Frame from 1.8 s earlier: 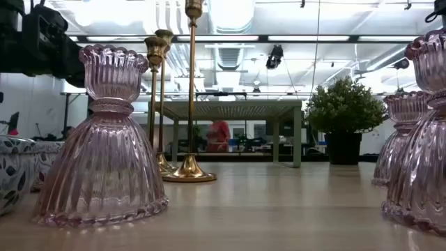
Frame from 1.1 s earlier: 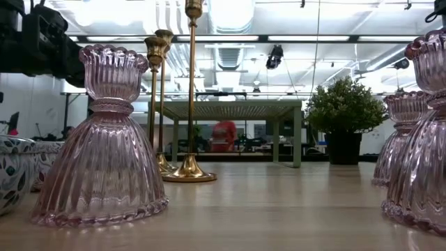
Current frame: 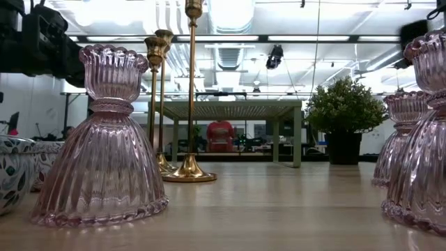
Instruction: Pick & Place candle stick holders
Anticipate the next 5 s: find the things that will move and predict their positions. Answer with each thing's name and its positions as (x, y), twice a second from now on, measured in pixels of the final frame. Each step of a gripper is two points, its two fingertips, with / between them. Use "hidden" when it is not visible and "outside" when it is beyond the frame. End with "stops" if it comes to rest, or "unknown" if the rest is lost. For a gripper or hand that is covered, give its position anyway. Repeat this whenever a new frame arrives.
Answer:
pink ribbed glass candle holder: (408, 140) (408, 140) (408, 140) (408, 140) (408, 140) (408, 140) (408, 140) (408, 140) (408, 140) (404, 139) (387, 115)
robot's right gripper: outside (347, 50)/(347, 50) (349, 37)/(349, 38) (352, 34)/(352, 34) (368, 58)/(368, 58) outside outside (444, 135)/(412, 140) (408, 122)/(388, 127) (401, 120)/(389, 123) (378, 93)/(371, 99)

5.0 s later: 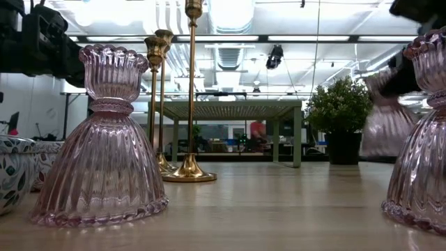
pink ribbed glass candle holder: (387, 115) (329, 59) (287, 48) (281, 64) (275, 79) (269, 95) (267, 95) stops
robot's right gripper: (378, 93)/(371, 99) (322, 41)/(323, 49) (283, 34)/(286, 41) (263, 61)/(268, 65) (262, 86)/(268, 88) (263, 89)/(269, 91) (259, 91)/(265, 93) (259, 94)/(266, 96) (258, 84)/(268, 88) (260, 54)/(270, 63) outside/(275, 25)

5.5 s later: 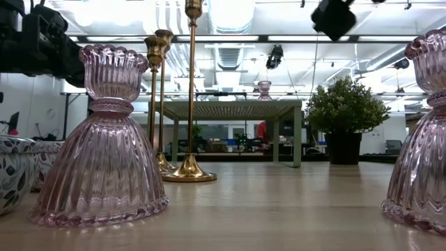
pink ribbed glass candle holder: (444, 135) (444, 135) (444, 135) (444, 135) (444, 135) (438, 134) (397, 122) (352, 82) (309, 19) (284, 26) (272, 49)
robot's right gripper: outside/(319, 30) outside/(366, 64) outside/(406, 67) outside/(404, 95) outside/(386, 91) outside/(402, 88) (418, 58)/(374, 86) outside/(340, 24) outside outside/(288, 13) (268, 29)/(273, 38)

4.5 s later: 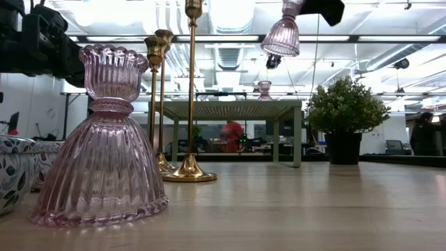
pink ribbed glass candle holder: (284, 26) (272, 49) (272, 75) (269, 85) (268, 89) stops
robot's right gripper: outside/(288, 13) (268, 29)/(273, 38) (267, 57)/(273, 63) (264, 73)/(271, 79) (261, 75)/(269, 81) (261, 76)/(269, 81) (261, 76)/(270, 82) (262, 64)/(273, 73) (263, 34)/(271, 47) (269, 5)/(268, 26) outside/(252, 37)

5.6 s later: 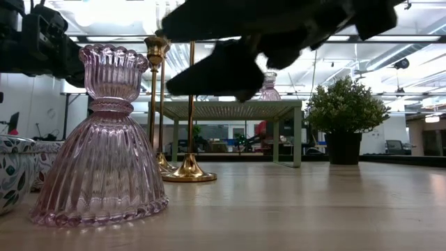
pink ribbed glass candle holder: (105, 138) (105, 138) (105, 138) (104, 136) (101, 122) (156, 82) (197, 60) (232, 43) (256, 34) (267, 34) (278, 44)
robot's right gripper: (161, 34)/(166, 89) (47, 21)/(97, 91) (65, 44)/(101, 95) (75, 57)/(95, 87) (72, 40)/(92, 79) (124, 2)/(135, 52) outside/(180, 2) outside/(211, 2) outside/(235, 14) (251, 8)/(257, 18) (263, 28)/(273, 34)

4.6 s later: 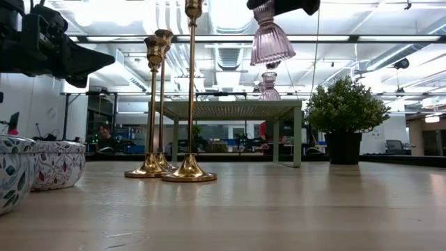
pink ribbed glass candle holder: (270, 33) (279, 47) (290, 63) (288, 62) (284, 69) (280, 76) (276, 81) (273, 83) stops
robot's right gripper: (251, 8)/(257, 18) (262, 31)/(273, 36) (273, 49)/(284, 53) (278, 40)/(287, 48) (275, 50)/(284, 58) (271, 55)/(281, 62) (260, 60)/(270, 66) (258, 68)/(268, 73) (258, 69)/(270, 74) stops

